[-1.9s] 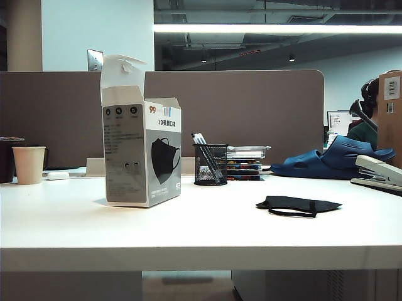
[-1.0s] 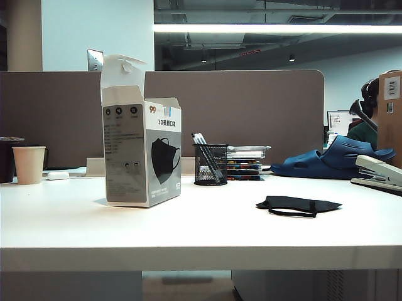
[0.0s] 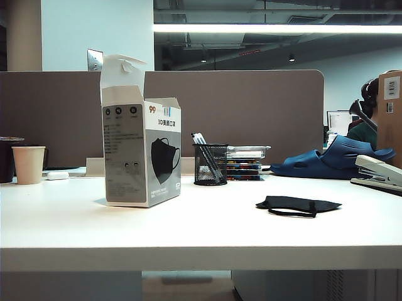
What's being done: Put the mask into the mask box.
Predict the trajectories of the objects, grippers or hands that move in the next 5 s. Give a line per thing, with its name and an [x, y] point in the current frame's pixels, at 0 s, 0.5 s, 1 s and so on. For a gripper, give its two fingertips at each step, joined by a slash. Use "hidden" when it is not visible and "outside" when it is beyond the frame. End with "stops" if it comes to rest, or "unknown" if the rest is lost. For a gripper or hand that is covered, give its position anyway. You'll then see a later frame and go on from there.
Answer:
black face mask: [298, 205] [298, 205] [298, 205] [298, 205] [298, 205] [293, 202] [291, 196] [270, 145] [246, 104] [232, 83] [220, 70]
robot's left gripper: outside outside outside [1, 9]/[5, 6] [8, 25]/[11, 23] [17, 11]/[20, 8] outside [29, 20]/[52, 9] [69, 43]/[91, 37] [88, 75]/[112, 71] [107, 76]/[108, 76]
robot's right gripper: outside outside [335, 78]/[384, 94] [293, 159]/[334, 163] [284, 194]/[321, 189] [282, 206]/[319, 200] [294, 203]/[301, 202] [273, 148]/[276, 148] [244, 103]/[246, 104] [231, 87]/[233, 88] [227, 74]/[229, 76]

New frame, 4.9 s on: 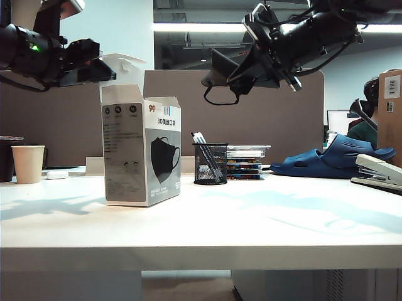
black face mask: [227, 75] [192, 49] [171, 42] [163, 57] [156, 72] [159, 73] [166, 73] [172, 63] [174, 65] [169, 71] [167, 79]
white and grey mask box: [140, 138] [148, 138] [155, 137] [155, 137] [155, 137] [154, 135] [156, 135] [157, 137] stops
robot's left gripper: [99, 78]/[115, 75] [118, 72]/[119, 72] [123, 71]/[125, 70] stops
robot's right gripper: [229, 80]/[230, 82] [198, 42]/[199, 44] [176, 46]/[177, 48] [159, 83]/[160, 85] [153, 79]/[164, 89] [152, 78]/[168, 92] [149, 74]/[180, 96] [146, 63]/[176, 88] [142, 69]/[176, 89] [148, 76]/[170, 85] [143, 81]/[180, 93]

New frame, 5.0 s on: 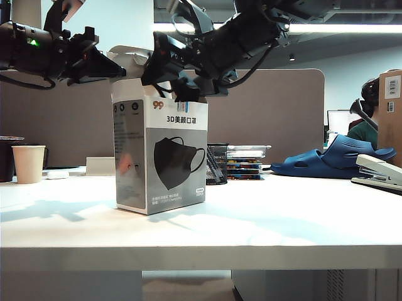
black face mask: [168, 78] [158, 83] [155, 79] [154, 77] [150, 77] [152, 87] [156, 100] [156, 101] [158, 101] stops
white and grey mask box: [158, 138] [156, 138] [157, 138] [158, 137] [158, 137] [160, 138] [161, 138] [163, 138] [165, 138] stops
robot's left gripper: [124, 72]/[125, 72] [124, 72]/[125, 72] [124, 72]/[126, 71] [124, 72]/[125, 71] [124, 72]/[125, 71] [127, 70]/[129, 69] [128, 70]/[129, 69] [129, 69]/[130, 68] [133, 67]/[134, 66] stops
robot's right gripper: [142, 81]/[179, 92] [133, 90]/[168, 101] [155, 71]/[192, 84] [171, 69]/[196, 77] [170, 79]/[172, 80] [164, 90]/[166, 91] [169, 85]/[171, 86] [155, 62]/[157, 64] [152, 84]/[153, 85] [154, 94]/[156, 95] [138, 71]/[140, 73]

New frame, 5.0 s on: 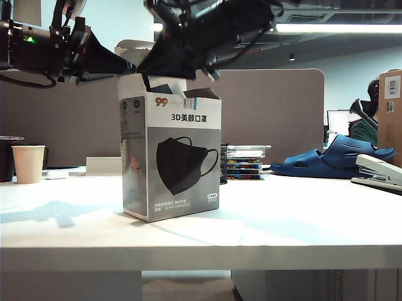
white and grey mask box: [168, 139] [166, 135] [162, 133] [151, 135] [143, 137] stops
robot's left gripper: [134, 70]/[135, 69] [134, 68]/[135, 67] [130, 64]/[131, 63] [123, 70]/[125, 69] [110, 76]/[111, 75] [107, 79]/[125, 73] [99, 27]/[123, 18] outside outside outside outside
robot's right gripper: [138, 69]/[140, 71] [139, 98]/[141, 100] [139, 86]/[148, 92] [136, 65]/[155, 80] [172, 31]/[176, 33] [189, 18]/[191, 19] outside/[211, 1] outside outside outside outside

